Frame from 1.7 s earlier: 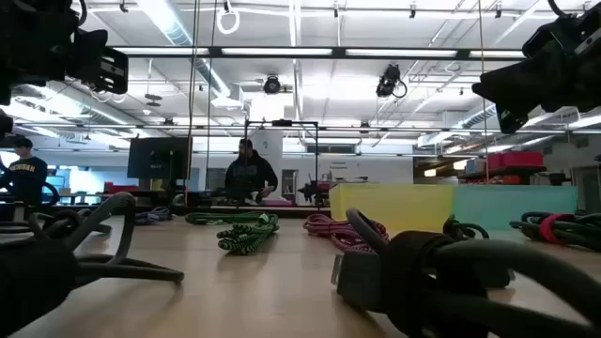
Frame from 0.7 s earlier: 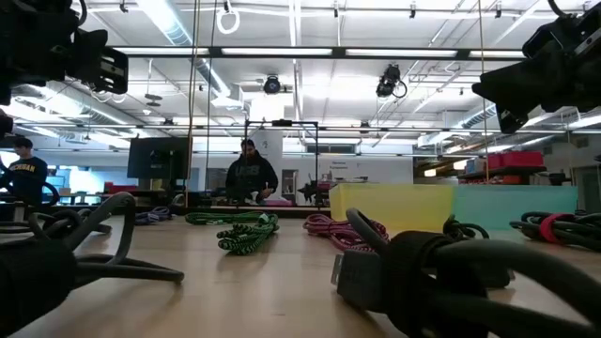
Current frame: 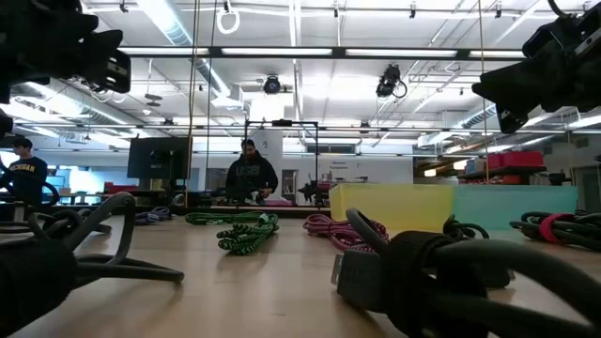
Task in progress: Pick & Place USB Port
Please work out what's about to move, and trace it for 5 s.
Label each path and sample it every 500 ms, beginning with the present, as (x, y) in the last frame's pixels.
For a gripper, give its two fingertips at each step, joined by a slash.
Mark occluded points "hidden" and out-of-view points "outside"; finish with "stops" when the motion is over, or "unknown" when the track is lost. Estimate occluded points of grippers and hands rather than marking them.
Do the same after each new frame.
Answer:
purple braided cable: (150, 217) (150, 217) (150, 217) (150, 217) (150, 217) (150, 217) (153, 215) (202, 153) (260, 81) (303, 33) (315, 27)
robot's left gripper: (120, 35)/(97, 22) (155, 67)/(145, 55) (170, 141)/(174, 134) (164, 188)/(170, 185) (153, 199)/(164, 196) (145, 217)/(158, 215) (146, 227)/(151, 227) (214, 159)/(215, 158) (284, 26)/(284, 24) (320, 16)/(320, 14) (324, 16)/(325, 14)
robot's right gripper: (481, 82)/(473, 91) (478, 77)/(471, 85) (471, 43)/(468, 52) (470, 56)/(466, 67) (472, 53)/(467, 63) (473, 53)/(468, 63) (475, 52)/(469, 62) (470, 64)/(466, 73) (466, 32)/(461, 43) outside/(376, 3) outside

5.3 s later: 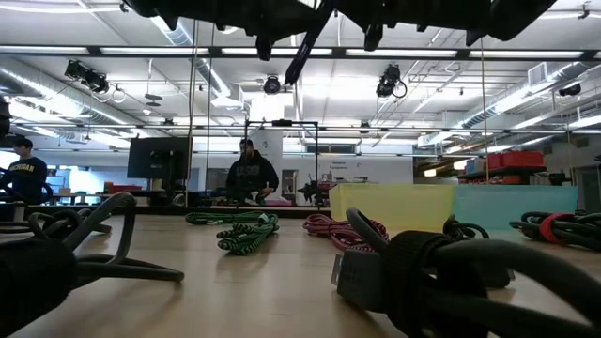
purple braided cable: (315, 30) (312, 26) (309, 22) (306, 20) (309, 30) (339, 63) (378, 122) (401, 165) hidden hidden hidden
robot's left gripper: (323, 21)/(323, 20) (307, 14)/(308, 13) (309, 11)/(309, 10) outside (313, 16)/(314, 8) (281, 33)/(281, 23) (238, 68)/(239, 61) (237, 70)/(238, 64) (238, 76)/(240, 71) (240, 134)/(245, 134) (241, 159)/(246, 160)
robot's right gripper: outside outside/(322, 6) outside outside (292, 1)/(292, 2) (324, 49)/(325, 50) (365, 115)/(365, 115) (384, 150)/(385, 151) (369, 136)/(380, 146) (348, 100)/(355, 113) (348, 109)/(354, 120)

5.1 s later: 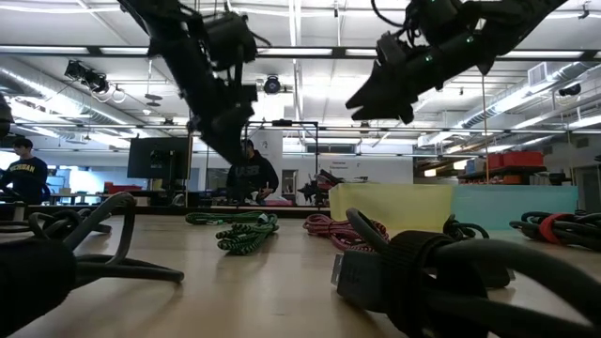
green braided cable: (228, 219) (233, 219) (236, 219) (240, 220) (241, 220) (241, 219) (249, 201) (281, 91) (303, 23) (314, 28) (333, 64)
robot's left gripper: (236, 169)/(241, 171) (226, 218)/(230, 220) (232, 214)/(238, 213) (241, 214)/(248, 212) (243, 213)/(250, 212) (242, 227)/(250, 226) (247, 212)/(249, 212) (292, 65)/(293, 64) (309, 23)/(310, 21) (324, 16)/(325, 14) (306, 41)/(311, 28)
robot's right gripper: (345, 102)/(351, 114) (336, 74)/(340, 89) (336, 77)/(341, 91) (336, 75)/(340, 89) (336, 75)/(340, 89) (336, 74)/(340, 88) (337, 80)/(343, 93) (331, 54)/(335, 70) outside/(330, 20) outside/(331, 12) (339, 42)/(339, 43)

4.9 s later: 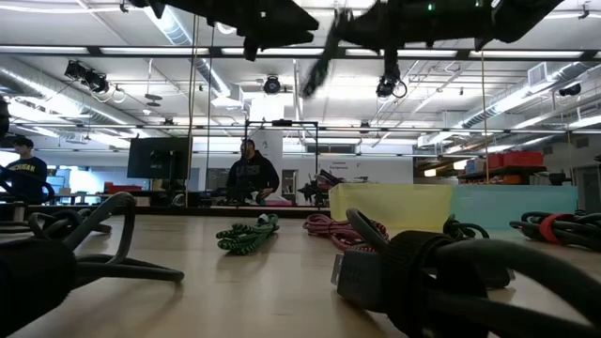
green braided cable: (327, 54) (372, 131) (393, 170) hidden hidden hidden hidden hidden hidden hidden hidden
black cable with red strap: (562, 230) (562, 230) (562, 230) (562, 230) (562, 230) (562, 230) (562, 230) (562, 230) (560, 230) (559, 229) (550, 212)
robot's left gripper: (312, 36)/(317, 24) (281, 59)/(285, 48) (280, 61)/(285, 51) (279, 63)/(283, 53) (245, 111)/(250, 103) (232, 106)/(235, 98) (223, 96)/(225, 85) (203, 77)/(206, 60) (199, 66)/(202, 50) stops
robot's right gripper: (336, 32)/(336, 33) (371, 111)/(371, 112) (383, 151)/(384, 152) (366, 148)/(378, 154) (348, 81)/(354, 100) (375, 94)/(377, 116) (489, 151)/(494, 165) (536, 190)/(550, 198) (538, 212)/(555, 221) (554, 233)/(572, 239) (552, 221)/(553, 221)

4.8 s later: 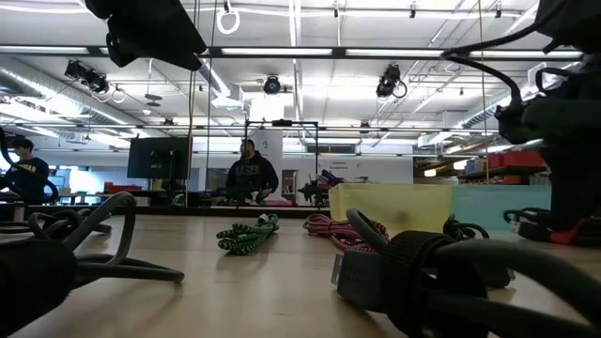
black cable with red strap: (558, 229) (538, 185) (518, 141) (500, 109) (486, 125) (473, 140) hidden hidden hidden hidden hidden
robot's left gripper: (200, 67)/(204, 50) (202, 66)/(206, 50) (207, 86)/(212, 73) (239, 68)/(244, 47) (229, 49)/(230, 24) (228, 48)/(229, 23) (229, 48)/(230, 25) (239, 55)/(240, 36) (237, 54)/(238, 34) (230, 50)/(229, 27) (233, 51)/(232, 29)
robot's right gripper: (563, 245)/(567, 245) (515, 144)/(516, 145) (510, 98)/(511, 98) (498, 105)/(499, 105) (470, 123)/(471, 123) (466, 140)/(467, 140) (470, 168)/(473, 167) (448, 165)/(464, 167) (437, 130)/(445, 144) (488, 143)/(460, 151) (465, 185)/(439, 178)

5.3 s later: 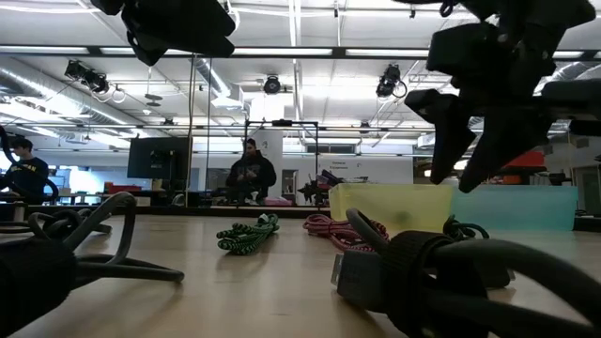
thin black cable: (465, 234) (465, 234) (458, 220) (407, 146) (412, 69) (449, 90) (469, 135) hidden hidden hidden hidden
robot's left gripper: (233, 51)/(233, 30) (231, 52)/(230, 31) (231, 53)/(229, 33) (230, 53)/(229, 32) (213, 39)/(208, 11) (211, 35)/(207, 7) (212, 35)/(209, 9) (216, 36)/(213, 12) (218, 39)/(216, 15) (219, 39)/(217, 16) (224, 43)/(224, 21)
robot's right gripper: (459, 192)/(434, 184) (476, 235)/(441, 224) (464, 250)/(459, 248) (397, 144)/(396, 144) (414, 69)/(415, 69) (456, 103)/(457, 102) (470, 140)/(471, 140) (476, 162)/(478, 162) (477, 167)/(488, 166) (427, 148)/(438, 155) (422, 111)/(427, 128)

